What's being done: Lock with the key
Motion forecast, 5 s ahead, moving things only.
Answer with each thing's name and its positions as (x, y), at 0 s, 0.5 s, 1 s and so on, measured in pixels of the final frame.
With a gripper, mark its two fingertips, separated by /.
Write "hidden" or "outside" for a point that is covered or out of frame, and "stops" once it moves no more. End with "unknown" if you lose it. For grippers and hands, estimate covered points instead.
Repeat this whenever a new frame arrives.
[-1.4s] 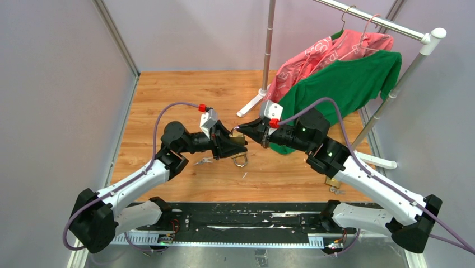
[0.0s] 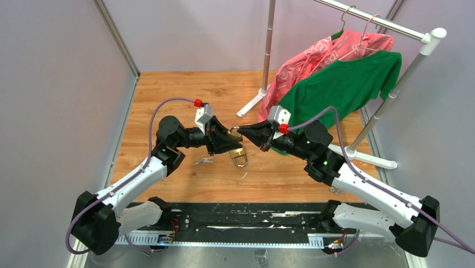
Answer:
robot's left gripper: (242, 139)/(242, 142) (241, 137)/(241, 140) (240, 134)/(240, 137) (239, 136)/(239, 140) (239, 145)/(239, 148) (239, 142)/(239, 145) (239, 142)/(239, 146) (239, 142)/(240, 146) (240, 143)/(240, 147) (236, 137)/(238, 154) (235, 133)/(237, 145)
robot's right gripper: (236, 134)/(236, 133) (233, 132)/(233, 131) (231, 131)/(231, 131) (231, 132)/(232, 131) (236, 144)/(237, 140) (243, 164)/(247, 146) (240, 148)/(242, 133) (235, 140)/(236, 134) (234, 137)/(234, 137) (245, 131)/(245, 131) (248, 131)/(248, 131)

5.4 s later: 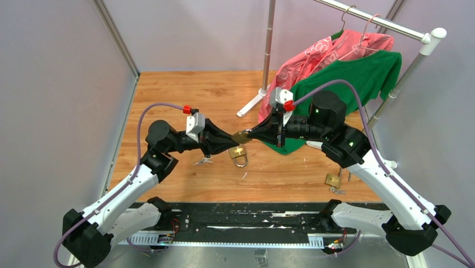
small brass padlock: (243, 136) (244, 137) (245, 135) (248, 130) (253, 124) (259, 123) stops
robot's left gripper: (239, 138)/(239, 142) (239, 141)/(239, 141) (238, 143)/(238, 143) (233, 146)/(235, 157) (229, 117)/(234, 141) (239, 117)/(236, 144) (244, 118)/(243, 132) (244, 123)/(244, 124) (245, 124)/(245, 124) (242, 126)/(242, 126) (236, 128)/(236, 128)
robot's right gripper: (247, 133)/(247, 133) (247, 133)/(247, 133) (251, 133)/(251, 133) (259, 124)/(259, 123) (264, 120)/(264, 120) (278, 119)/(278, 118) (270, 119)/(270, 119) (267, 118)/(267, 118) (268, 119)/(268, 119) (267, 121)/(267, 121) (273, 117)/(273, 117)

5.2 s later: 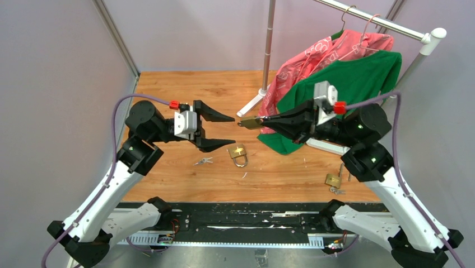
small brass padlock: (255, 122) (244, 128) (247, 130) (249, 132) (246, 137) (245, 135) (245, 134) (255, 128) (258, 123) (250, 124) (253, 123)
single silver key: (239, 124) (231, 132) (234, 134) (235, 136) hidden (232, 140) hidden hidden (242, 126) (234, 131) (231, 137)
robot's left gripper: (234, 118)/(235, 140) (232, 126)/(233, 137) (229, 143)/(229, 146) (226, 158)/(226, 158) (235, 140)/(235, 145) (236, 139)/(235, 146) (237, 140)/(237, 140) (235, 139)/(235, 139) (229, 149)/(230, 150) (237, 119)/(239, 136) (239, 129)/(239, 129)
robot's right gripper: (262, 118)/(262, 118) (251, 124)/(251, 124) (252, 124)/(252, 124) (255, 129)/(255, 129) (252, 136)/(252, 136) (250, 133)/(250, 133) (249, 132)/(249, 132) (252, 130)/(252, 130) (266, 118)/(266, 118) (255, 123)/(255, 123) (256, 121)/(256, 121)

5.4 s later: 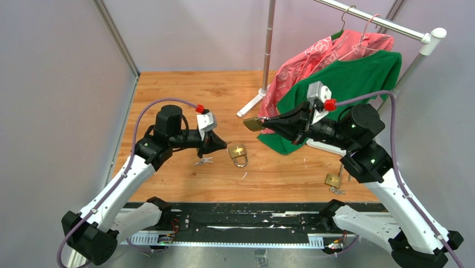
small brass padlock: (256, 123) (258, 150) (258, 172) stops
single silver key: (228, 143) hidden hidden hidden hidden hidden hidden (191, 159) stops
long-shackle brass padlock: (335, 178) (335, 178) (335, 178) (335, 178) (335, 178) (335, 178) (335, 178) (335, 178) (325, 176) (310, 175) (302, 175)
silver keys on ring: (337, 191) (337, 191) (337, 191) (337, 191) (337, 191) (337, 191) (337, 191) (337, 191) (326, 188) (313, 187) (305, 188)
robot's left gripper: (227, 146)/(227, 146) (212, 146)/(212, 146) (211, 147)/(211, 147) (207, 149)/(207, 149) (192, 155)/(192, 155) (191, 150)/(188, 164) (191, 127)/(204, 145) (182, 146)/(200, 146) (182, 141)/(200, 140) stops
robot's right gripper: (263, 119)/(263, 119) (260, 158)/(260, 158) (258, 169)/(258, 169) (260, 168)/(267, 166) (263, 161)/(272, 158) (271, 157)/(281, 154) (311, 163)/(327, 169) (336, 173)/(345, 184) (328, 171)/(335, 178) (302, 166)/(312, 172) (294, 168)/(314, 172)

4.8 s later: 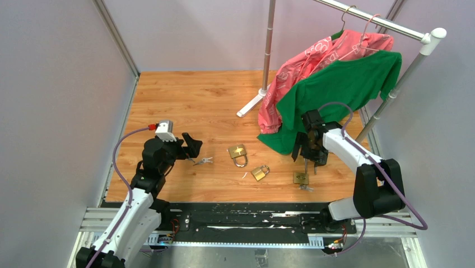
long-shackle brass padlock: (302, 175) (302, 175) (301, 175) (298, 173) (287, 159) (261, 121) (238, 96) (235, 87) (233, 87) (232, 87) (231, 93)
silver keys on ring: (305, 188) (305, 188) (305, 188) (301, 186) (285, 173) (252, 141) (227, 118) (223, 104) hidden hidden hidden
robot's left gripper: (182, 141)/(200, 140) (183, 141)/(201, 141) (183, 141)/(201, 141) (183, 141)/(201, 141) (187, 139)/(204, 141) (195, 117)/(211, 133) (214, 99)/(226, 125) (217, 88)/(230, 104) (222, 87)/(229, 95) (226, 91)/(227, 93) (223, 95)/(224, 96)
robot's right gripper: (296, 160)/(315, 166) (293, 177)/(312, 179) (292, 178)/(308, 179) (294, 177)/(306, 178) (282, 168)/(294, 168) (248, 127)/(260, 127) (226, 102)/(237, 100) (223, 90)/(232, 89) (219, 91)/(228, 91) (217, 91)/(226, 91) (237, 97)/(250, 97)

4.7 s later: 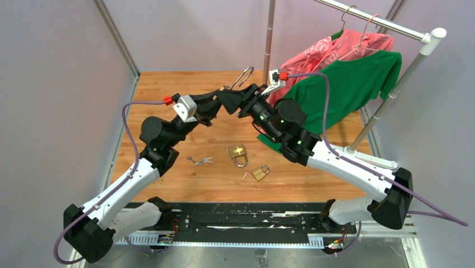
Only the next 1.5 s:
long-shackle brass padlock: (232, 87) (231, 97) (231, 108) (231, 118)
robot's left gripper: (225, 92)/(227, 93) (222, 100)/(223, 102) (227, 117)/(228, 119) (227, 118)/(228, 120)
robot's right gripper: (217, 91)/(226, 91) (269, 98)/(282, 100) (248, 102)/(259, 105) (247, 102)/(258, 106)

